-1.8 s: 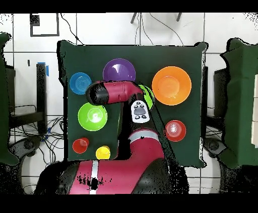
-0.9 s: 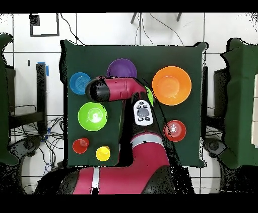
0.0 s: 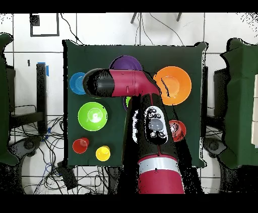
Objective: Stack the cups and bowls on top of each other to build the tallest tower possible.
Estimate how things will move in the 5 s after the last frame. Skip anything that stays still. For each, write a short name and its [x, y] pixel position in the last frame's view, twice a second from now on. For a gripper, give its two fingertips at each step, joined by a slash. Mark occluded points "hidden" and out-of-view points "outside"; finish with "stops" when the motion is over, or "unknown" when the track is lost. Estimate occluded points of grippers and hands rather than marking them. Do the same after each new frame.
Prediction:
large purple bowl: [126, 73] [126, 74] [129, 84] [136, 92] [141, 97] [141, 98] [140, 100] stops
gripper: [109, 75]/[109, 75] [109, 76]/[109, 76] [112, 86]/[112, 86] [120, 96]/[120, 96] [125, 98]/[125, 98] [126, 98]/[126, 98] [122, 99]/[130, 99] [124, 99]/[132, 99] stops

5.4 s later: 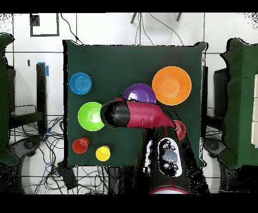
gripper: [122, 102]/[130, 102] [114, 109]/[122, 108] [109, 112]/[118, 111] [109, 113]/[117, 113] [109, 114]/[117, 115] [106, 118]/[114, 119] [104, 119]/[112, 119] [105, 119]/[112, 120] [105, 121]/[113, 122] [106, 122]/[113, 123] [100, 116]/[107, 117]

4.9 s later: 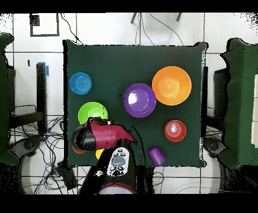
gripper: [101, 117]/[109, 118] [93, 115]/[101, 116] [85, 109]/[93, 110] [84, 101]/[92, 102] [83, 94]/[91, 95] [84, 86]/[92, 88] [94, 80]/[101, 82] [99, 82]/[106, 84] [95, 84]/[103, 86] [92, 85]/[99, 86] [92, 85]/[99, 87]

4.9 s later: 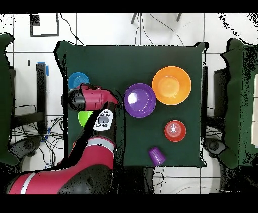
gripper: [92, 85]/[99, 87] [93, 84]/[101, 86] [93, 79]/[101, 80] [91, 76]/[99, 78] [91, 77]/[99, 79] [88, 80]/[96, 82] [87, 84]/[95, 85] [88, 85]/[96, 87] [89, 86]/[97, 88] stops

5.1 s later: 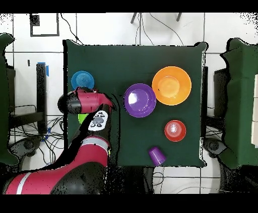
small blue bowl: [83, 82] [83, 80] [83, 80] [82, 80] [81, 79] [79, 80] [79, 84] [84, 85] [90, 82] [96, 89] [107, 102]
gripper: [89, 88]/[96, 89] [88, 87]/[95, 89] [87, 87]/[94, 88] [88, 86]/[94, 88] [89, 82]/[89, 82] [89, 82]/[89, 82] [89, 84]/[89, 84] [97, 87]/[97, 87] [104, 85]/[104, 85] [109, 93]/[109, 93] [120, 106]/[120, 106]

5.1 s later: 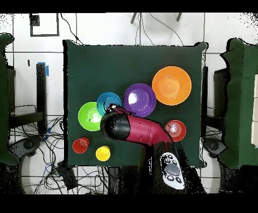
small blue bowl: [109, 104] [116, 110] [122, 112] [126, 108] [127, 101] [129, 97] [133, 95] [138, 95] [140, 99] [140, 103] [138, 104]
gripper: [121, 107]/[121, 107] [127, 116]/[127, 116] [134, 115]/[134, 115] [137, 110]/[137, 110] [138, 103]/[138, 103] [140, 100]/[140, 100] [144, 98]/[144, 98] [149, 97]/[149, 97] [151, 102]/[151, 102] [150, 106]/[150, 106] [148, 107]/[148, 107]

